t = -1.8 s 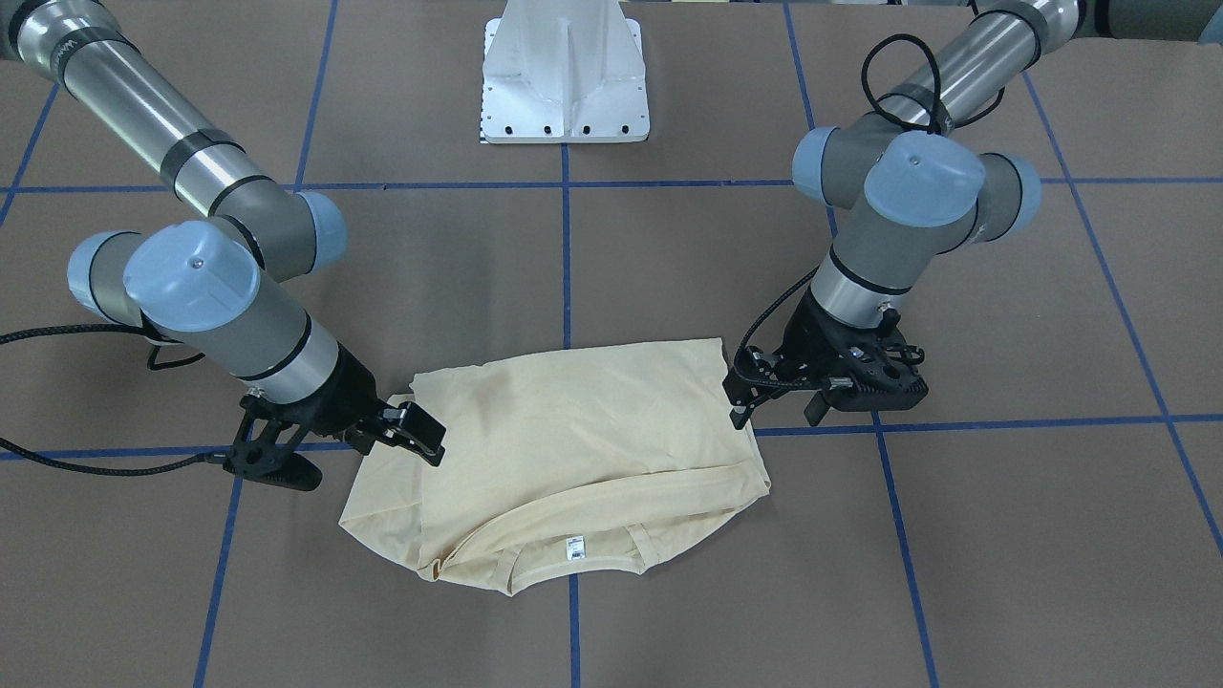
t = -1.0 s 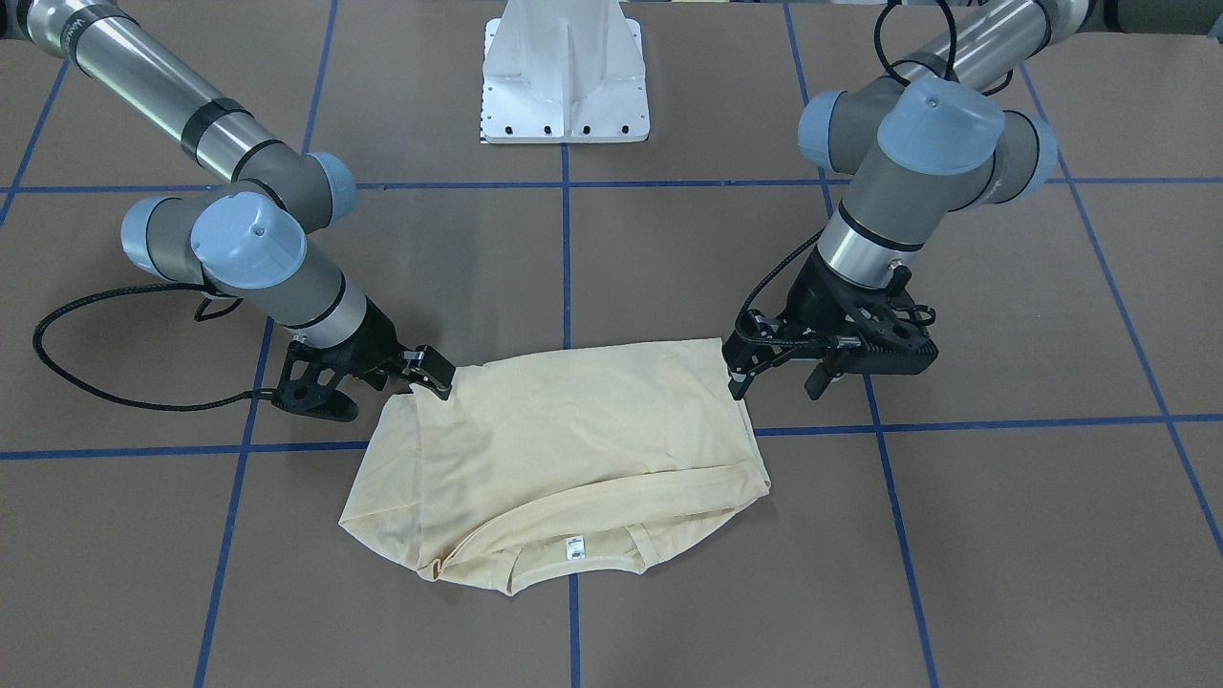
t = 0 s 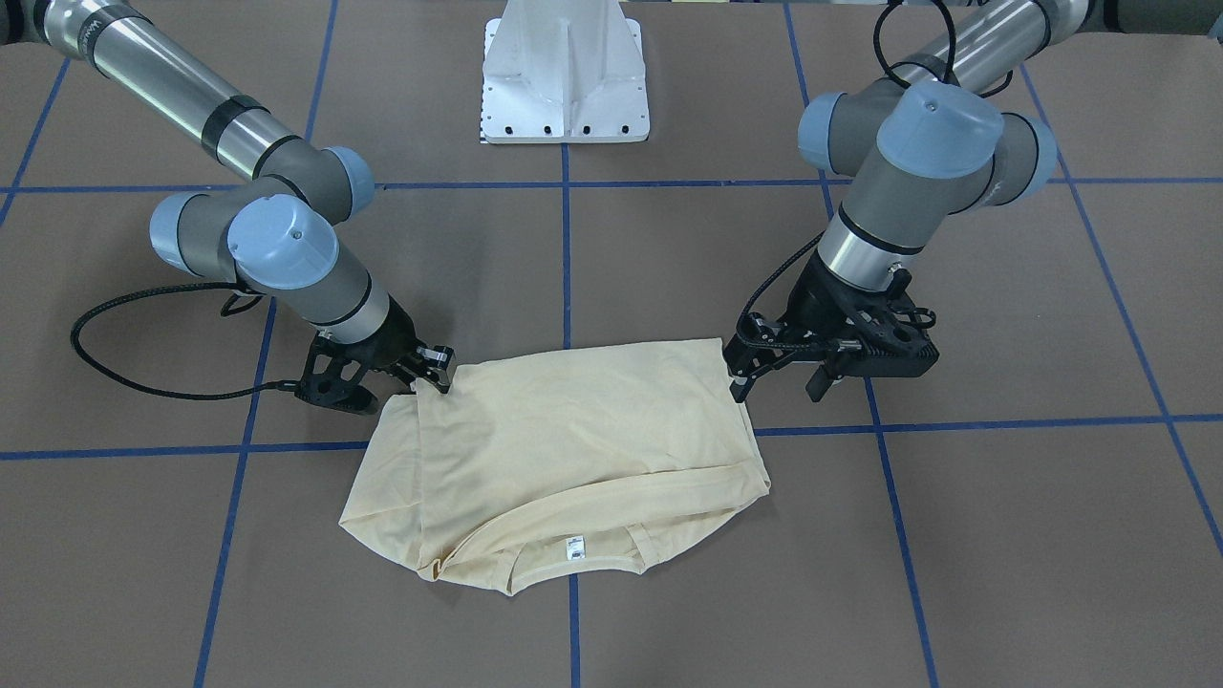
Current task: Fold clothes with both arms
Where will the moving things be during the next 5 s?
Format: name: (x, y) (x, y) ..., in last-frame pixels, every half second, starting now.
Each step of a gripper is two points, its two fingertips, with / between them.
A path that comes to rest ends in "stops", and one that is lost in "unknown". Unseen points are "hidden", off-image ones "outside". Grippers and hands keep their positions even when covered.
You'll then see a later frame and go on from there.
cream folded T-shirt: (562, 461) (562, 454) (563, 424) (567, 351) (589, 290) (597, 273) (603, 265) stops
robot's left gripper: (807, 399)/(736, 398) (809, 400)/(739, 400) (810, 401)/(740, 401) (813, 400)/(743, 401) (818, 400)/(749, 401) (815, 397)/(746, 397) (782, 372)/(715, 369) (763, 340)/(704, 332) (761, 343)/(704, 338) (759, 344)/(705, 340) (744, 342)/(705, 339)
robot's right gripper: (451, 387)/(412, 380) (433, 387)/(430, 387) (462, 330)/(459, 329) (537, 214)/(535, 214) (604, 128)/(601, 127) (626, 144)/(597, 142) (600, 227)/(542, 227) (562, 280)/(501, 280) (553, 292)/(492, 291) stops

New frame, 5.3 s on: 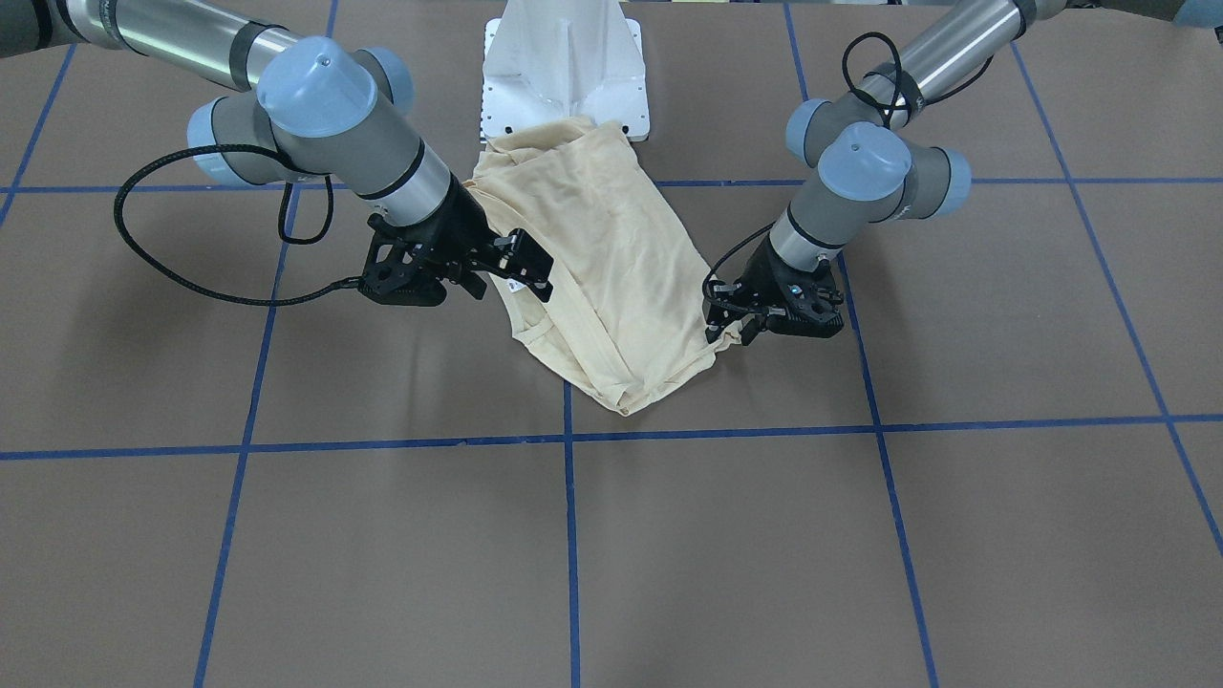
cream folded T-shirt: (604, 264) (598, 267) (588, 274) (587, 299) (598, 337) (611, 367) (624, 397) (633, 417) stops
robot's left gripper: (728, 342)/(714, 340) (713, 334)/(710, 334) (689, 351)/(686, 351) (668, 414)/(665, 414) (644, 471)/(641, 471) (696, 535)/(693, 535) (778, 568)/(736, 576) (874, 509)/(804, 509) (895, 487)/(827, 485) (902, 485)/(835, 484) (908, 486)/(840, 484)
robot's right gripper: (547, 297)/(486, 295) (544, 300)/(483, 297) (529, 308)/(469, 304) (513, 321)/(454, 316) (506, 330)/(447, 324) (505, 335)/(446, 328) (515, 332)/(454, 328) (534, 326)/(466, 338) (573, 300)/(512, 319) (567, 311)/(516, 329) (563, 313)/(513, 329)

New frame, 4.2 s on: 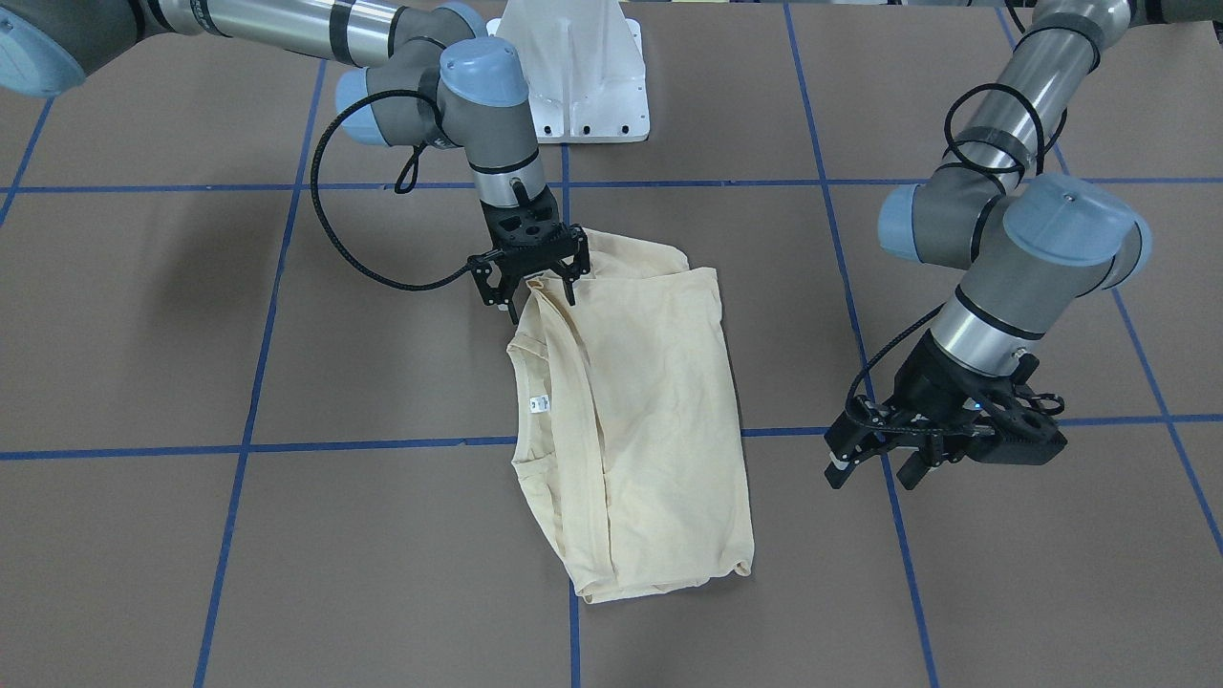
robot's right gripper: (570, 305)/(519, 323) (569, 310)/(516, 328) (560, 315)/(511, 331) (550, 317)/(503, 332) (516, 329)/(467, 343) (485, 337)/(435, 351) (555, 363)/(502, 381) (590, 402)/(553, 414) (593, 409)/(566, 418) stops

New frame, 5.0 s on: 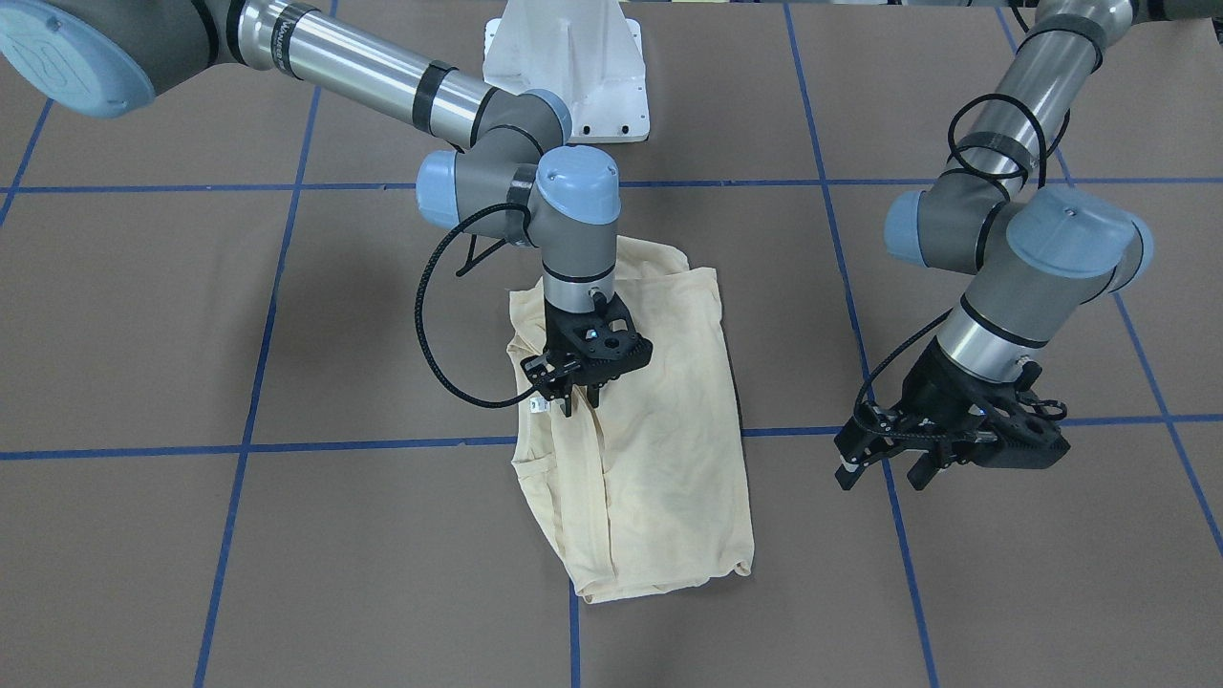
robot's right gripper: (593, 405)/(568, 413) (581, 410)/(580, 411) (580, 410)/(580, 410) (559, 410)/(558, 410) (549, 414)/(548, 414) (525, 418)/(524, 418) (516, 421)/(515, 421) (527, 426)/(496, 434) (554, 434)/(483, 453) (585, 473)/(513, 492) (591, 488)/(520, 507)

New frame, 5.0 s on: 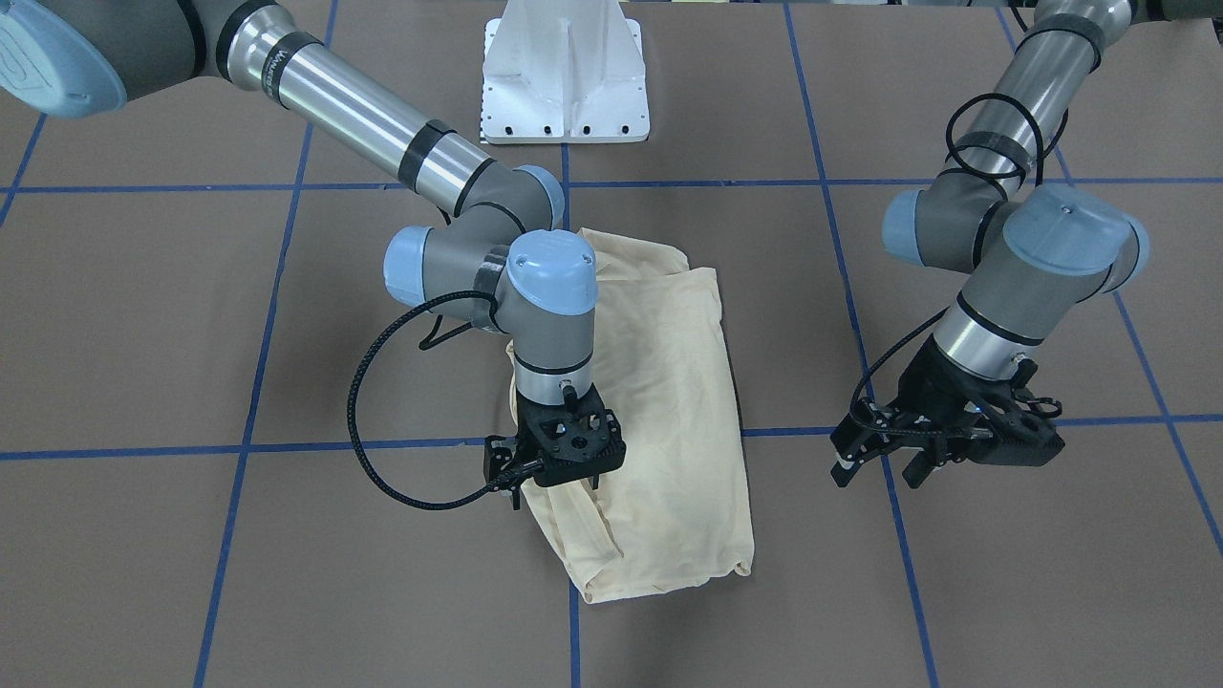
robot's right gripper: (591, 488)/(520, 507) (589, 486)/(520, 505) (586, 483)/(518, 501) (581, 485)/(513, 504) (560, 497)/(491, 516) (503, 523)/(431, 545) (492, 538)/(414, 566) (560, 557)/(484, 585) (595, 551)/(525, 578) (594, 542)/(527, 568) (579, 553)/(511, 578)

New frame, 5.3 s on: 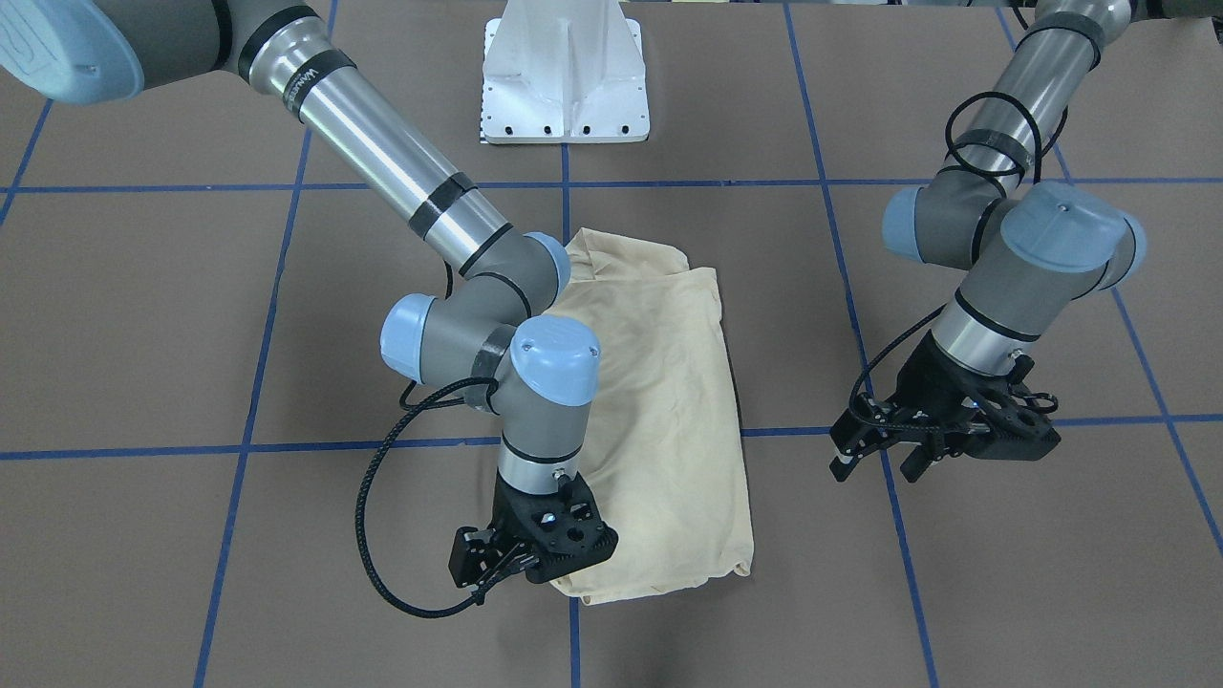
robot's left gripper: (902, 479)/(836, 477) (900, 478)/(835, 476) (888, 456)/(823, 450) (835, 382)/(779, 377) (751, 310)/(698, 311) (722, 280)/(672, 283) (717, 275)/(668, 279) (718, 279)/(670, 285) (705, 282)/(675, 286) (684, 271)/(682, 271) (682, 265)/(680, 266)
robot's right gripper: (556, 572)/(484, 597) (517, 605)/(438, 632) (521, 567)/(436, 597) (522, 477)/(438, 496) (496, 387)/(421, 390) (505, 318)/(437, 316) (510, 306)/(443, 301) (510, 305)/(444, 300) (512, 305)/(445, 300) (516, 302)/(451, 296) (560, 282)/(500, 268)

